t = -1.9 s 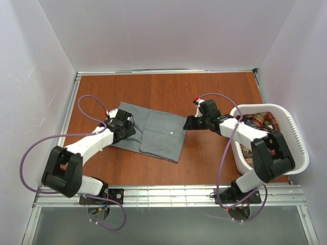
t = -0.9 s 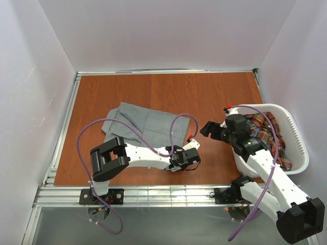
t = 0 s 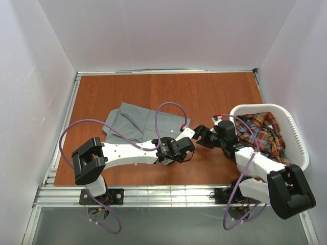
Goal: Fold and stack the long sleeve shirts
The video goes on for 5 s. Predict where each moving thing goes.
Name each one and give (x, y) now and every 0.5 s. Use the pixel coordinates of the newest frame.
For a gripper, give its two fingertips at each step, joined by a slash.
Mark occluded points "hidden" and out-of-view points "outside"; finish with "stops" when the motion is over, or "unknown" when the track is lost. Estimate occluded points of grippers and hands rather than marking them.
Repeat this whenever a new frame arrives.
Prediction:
grey button-up shirt: (147, 133) (149, 134) (151, 135) (153, 137) (165, 134) (175, 134) (181, 134) (178, 135) (172, 138) (167, 140) (164, 140)
robot's left gripper: (175, 150)/(175, 150) (178, 152)/(178, 152) (179, 153)/(181, 154) (137, 121)/(154, 118) (119, 129)/(130, 124) (126, 134)/(131, 131) (139, 142)/(141, 140) (145, 146)/(145, 146) (149, 147)/(149, 147) stops
robot's right gripper: (185, 135)/(194, 141) (177, 134)/(184, 140) (176, 136)/(177, 138) (178, 136)/(178, 136) (191, 129)/(191, 129) (200, 128)/(200, 128) (204, 122)/(204, 122) (201, 116)/(201, 116) (176, 124)/(176, 124) (159, 133)/(159, 133) (150, 141)/(156, 139)

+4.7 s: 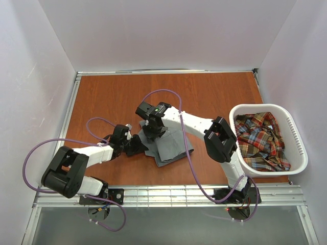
grey button-up shirt: (165, 140) (164, 140) (163, 140) (163, 139) (163, 139) (162, 136) (161, 134) (161, 134) (161, 134) (158, 133) (154, 131)
robot's left gripper: (148, 149)/(148, 149) (148, 149)/(148, 149) (147, 149)/(147, 148) (138, 135)/(145, 129) (146, 123)/(148, 121) (142, 121)/(144, 120) (140, 109)/(148, 104) (152, 152)/(156, 150) (148, 135)/(156, 130) (144, 122)/(148, 118) (142, 117)/(146, 112)
robot's right gripper: (153, 140)/(157, 138) (149, 142)/(152, 140) (146, 146)/(151, 143) (156, 129)/(162, 127) (174, 146)/(176, 145) (179, 152)/(181, 152) (163, 131)/(165, 131) (176, 148)/(178, 148) (171, 128)/(174, 128) (158, 106)/(161, 107) (163, 110)/(166, 111)

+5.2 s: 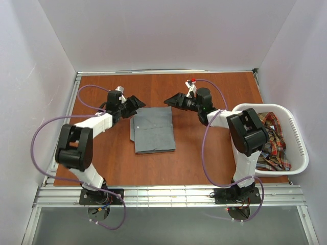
grey button-up shirt: (153, 130) (153, 130) (153, 130) (154, 130) (154, 130) (154, 130) (154, 130) (154, 131) (153, 132) (151, 137) (153, 137)
robot's left gripper: (137, 112)/(144, 104) (141, 129)/(147, 123) (139, 127)/(147, 120) (141, 146)/(146, 142) (136, 143)/(142, 137) (140, 147)/(144, 144) (132, 137)/(139, 132) (136, 116)/(143, 113) (138, 106)/(144, 103) (129, 102)/(140, 96) (125, 138)/(135, 130)
robot's right gripper: (162, 102)/(166, 104) (155, 123)/(159, 124) (163, 123)/(166, 123) (167, 146)/(170, 147) (172, 144)/(174, 144) (170, 147)/(171, 147) (172, 139)/(174, 139) (167, 143)/(169, 141) (163, 151)/(165, 149) (145, 153)/(147, 151) (172, 126)/(176, 125)

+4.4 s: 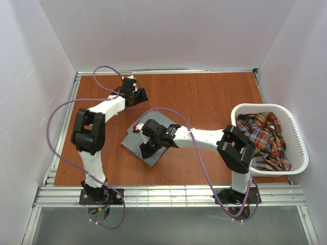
grey button-up shirt: (151, 137) (152, 137) (148, 135) (141, 132) (141, 132) (141, 132) (140, 131) (137, 131) (140, 133) (144, 137) (144, 138)
robot's left gripper: (134, 103)/(145, 98) (121, 131)/(132, 123) (126, 140)/(135, 135) (123, 118)/(137, 115) (152, 142)/(164, 149) (155, 146)/(163, 153) (158, 145)/(161, 148) (158, 147)/(158, 147) (159, 149)/(159, 149) (166, 149)/(166, 149) (166, 153)/(166, 153)
robot's right gripper: (143, 157)/(146, 155) (170, 125)/(174, 124) (173, 137)/(175, 136) (161, 141)/(166, 140) (184, 137)/(196, 138) (185, 136)/(198, 137) (186, 136)/(198, 137) (182, 134)/(193, 137) (165, 136)/(174, 142) (157, 137)/(161, 144) (156, 138)/(159, 142)

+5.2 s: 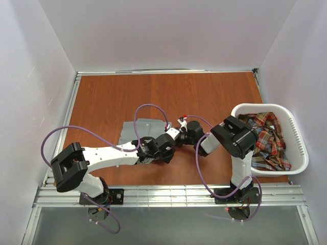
grey button-up shirt: (144, 138) (160, 133) (205, 99) (192, 124) (171, 132) (162, 138) stops
robot's left gripper: (166, 152)/(167, 153) (155, 127)/(171, 128) (122, 123)/(139, 119) (111, 136)/(127, 129) (107, 137)/(122, 127) (111, 143)/(124, 131) (125, 144)/(134, 135) (126, 143)/(132, 136) (131, 141)/(133, 137) (133, 142)/(133, 141) (134, 142)/(134, 142)
robot's right gripper: (158, 141)/(158, 141) (171, 132)/(171, 132) (200, 98)/(200, 98) (184, 117)/(184, 117) (156, 138)/(156, 138) (145, 155)/(152, 147) (148, 148)/(155, 142) (137, 144)/(144, 138) (137, 142)/(144, 136) (135, 144)/(140, 139) (141, 140)/(141, 140)

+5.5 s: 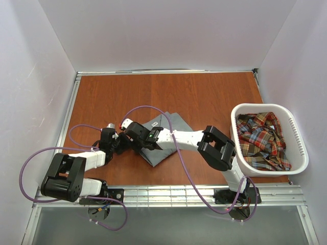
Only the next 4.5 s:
grey button-up shirt: (161, 139) (161, 140) (160, 140) (160, 140) (158, 139) (152, 139) stops
robot's left gripper: (134, 142)/(134, 142) (134, 142)/(134, 142) (127, 145)/(129, 141) (127, 142)/(133, 134) (134, 145)/(134, 145) (125, 140)/(125, 140) (130, 127)/(137, 120) (130, 152)/(132, 148) (124, 136)/(127, 130) (128, 135)/(135, 128)
robot's right gripper: (136, 143)/(136, 143) (135, 145)/(135, 145) (133, 147)/(139, 140) (165, 135)/(172, 130) (169, 143)/(177, 140) (170, 152)/(177, 150) (164, 131)/(170, 129) (164, 145)/(168, 145) (156, 151)/(160, 150) (159, 129)/(162, 129)

